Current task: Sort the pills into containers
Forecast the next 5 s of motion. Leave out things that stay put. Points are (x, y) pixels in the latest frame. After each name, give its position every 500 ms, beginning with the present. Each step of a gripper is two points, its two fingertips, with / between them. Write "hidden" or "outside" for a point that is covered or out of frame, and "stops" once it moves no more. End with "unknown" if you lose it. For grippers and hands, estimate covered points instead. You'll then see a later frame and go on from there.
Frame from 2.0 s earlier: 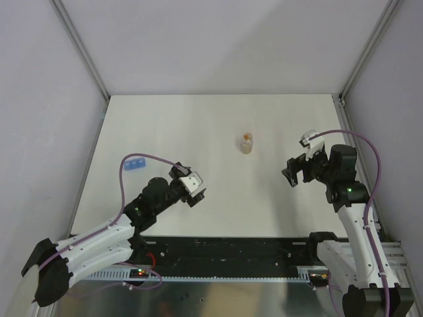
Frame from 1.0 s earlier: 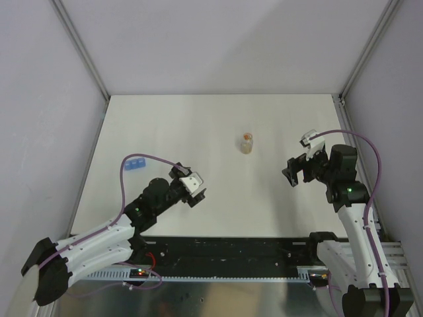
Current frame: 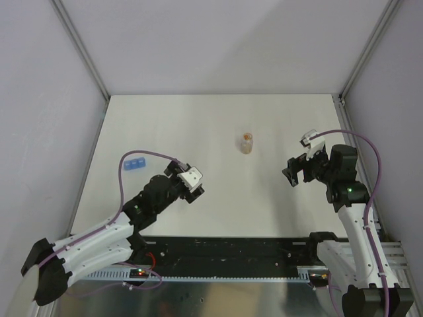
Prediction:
blue pill organizer: (135, 164) (135, 164) (135, 164) (135, 164) (135, 164) (135, 164) (135, 164) (135, 167) (150, 172) (181, 179) (211, 184)
robot's left gripper: (185, 165)/(201, 183) (177, 158)/(194, 174) (152, 158)/(172, 168) (130, 153)/(150, 160) (128, 153)/(146, 161) (129, 156)/(144, 167) (133, 159)/(144, 171) (137, 163)/(145, 172) (148, 166)/(153, 172) (187, 175)/(190, 182) (219, 176)/(222, 183)
robot's right gripper: (283, 170)/(303, 158) (283, 170)/(303, 158) (282, 171)/(301, 159) (280, 172)/(298, 159) stops

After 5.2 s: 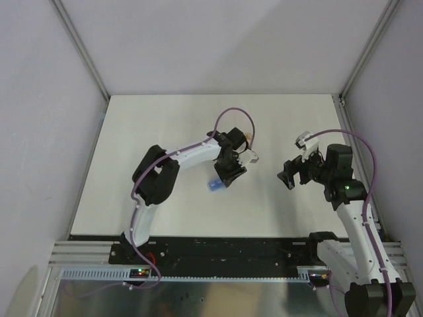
blue pill organizer: (219, 184) (220, 186) (221, 187) (222, 187) (221, 188) (222, 185) (223, 187) (225, 194) stops
robot's left gripper: (224, 179)/(228, 187) (220, 178)/(228, 195) (205, 178)/(213, 194) (210, 179)/(216, 194) (214, 184)/(218, 194) (212, 184)/(215, 192) (215, 188)/(217, 197) (216, 195)/(217, 204) stops
robot's right gripper: (278, 174)/(296, 161) (279, 174)/(297, 161) (279, 174)/(297, 161) (279, 174)/(297, 161) (278, 174)/(296, 162) (277, 175)/(294, 162) (267, 175)/(283, 159) (249, 187)/(255, 165) (239, 204)/(238, 182) (234, 200)/(233, 183) (232, 197)/(231, 187)

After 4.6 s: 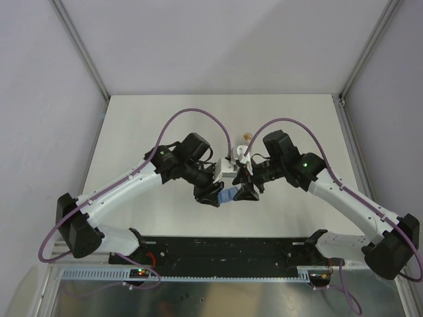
blue pill organizer: (227, 195) (226, 194) (225, 190) (227, 189) (227, 190) (227, 191) (226, 190) (220, 178) (215, 176) (212, 178) (211, 179)
robot's left gripper: (219, 196)/(219, 206) (218, 196)/(218, 205) (217, 189)/(218, 198) (218, 186)/(219, 196) (216, 189)/(218, 199) (217, 190)/(218, 201) (216, 189)/(218, 199) (209, 178)/(212, 187) (204, 177)/(208, 184) stops
robot's right gripper: (233, 199)/(232, 184) (232, 195)/(231, 185) (231, 188)/(231, 180) (231, 182)/(232, 175) (231, 179)/(234, 170) (230, 175)/(234, 167) (231, 171)/(235, 163) (241, 159)/(248, 150) (250, 147)/(264, 138) stops

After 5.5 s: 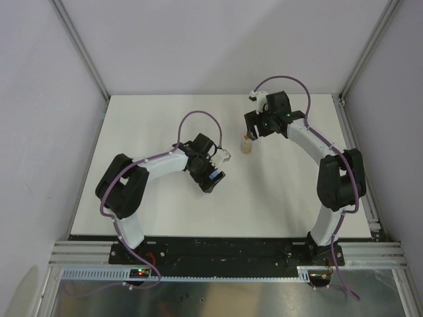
clear pill bottle with orange cap: (247, 143) (247, 143) (248, 144) (244, 139) (238, 141) (236, 141) (236, 141) (236, 142) (237, 144) stops
robot's left gripper: (199, 176)/(211, 191) (199, 165)/(211, 182) (197, 166)/(210, 183) (204, 155)/(216, 173) (224, 134)/(234, 155) (230, 141)/(239, 161) (230, 142)/(237, 158) (232, 144)/(237, 156) (229, 149)/(235, 161) (229, 151)/(236, 163) (228, 152)/(236, 164)
robot's right gripper: (248, 136)/(262, 129) (243, 141)/(255, 135) (245, 139)/(253, 136) (245, 135)/(252, 130) (240, 137)/(245, 131) (240, 135)/(243, 130) (240, 136)/(244, 131) (241, 137)/(244, 132) (243, 142)/(251, 131) (245, 139)/(254, 130) (240, 139)/(245, 134)

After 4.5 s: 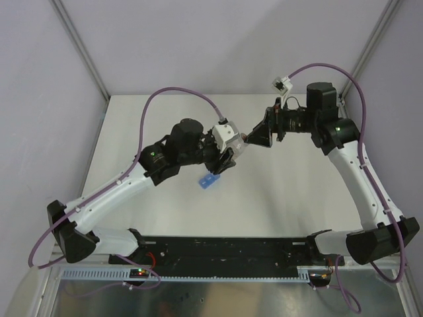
clear pill bottle with orange cap: (237, 146) (238, 147) (237, 148) (237, 149) (235, 163) (235, 161) (231, 152) (232, 145) (231, 145) (232, 151) (234, 162)
robot's left gripper: (229, 151)/(236, 163) (228, 152)/(236, 164) (226, 151)/(235, 163) (227, 153)/(235, 165) (232, 170)/(235, 182) (231, 170)/(234, 183) (222, 155)/(229, 168) (221, 147)/(229, 159) (220, 145)/(229, 158) (224, 152)/(231, 165) (231, 178)/(232, 192)
robot's right gripper: (245, 139)/(253, 130) (240, 139)/(244, 135) (240, 142)/(244, 138) (240, 144)/(243, 140) (241, 160)/(241, 150) (243, 173)/(244, 148) (239, 147)/(246, 129) (235, 138)/(241, 129) (235, 141)/(238, 136) (237, 148)/(239, 141) (242, 174)/(240, 162)

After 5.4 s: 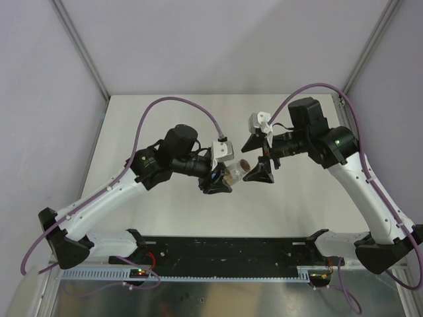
clear pill bottle with orange cap: (236, 172) (231, 157) (229, 148) (227, 147) (228, 150) (231, 166) (232, 172) (231, 159) (228, 151) (226, 146) (227, 146)
robot's left gripper: (230, 176)/(232, 190) (222, 160)/(228, 173) (216, 148)/(225, 161) (216, 146)/(224, 159) (217, 149)/(225, 162) (227, 172)/(229, 186) (227, 177)/(228, 191) (221, 161)/(226, 175) (215, 147)/(223, 160) stops
robot's right gripper: (243, 178)/(242, 151) (241, 161)/(244, 138) (233, 140)/(240, 128) (231, 143)/(235, 135) (232, 145)/(234, 139) (238, 168)/(237, 156) (240, 178)/(238, 154) (239, 162)/(242, 139) (233, 138)/(238, 127) (228, 140)/(232, 131) (229, 140)/(231, 135)

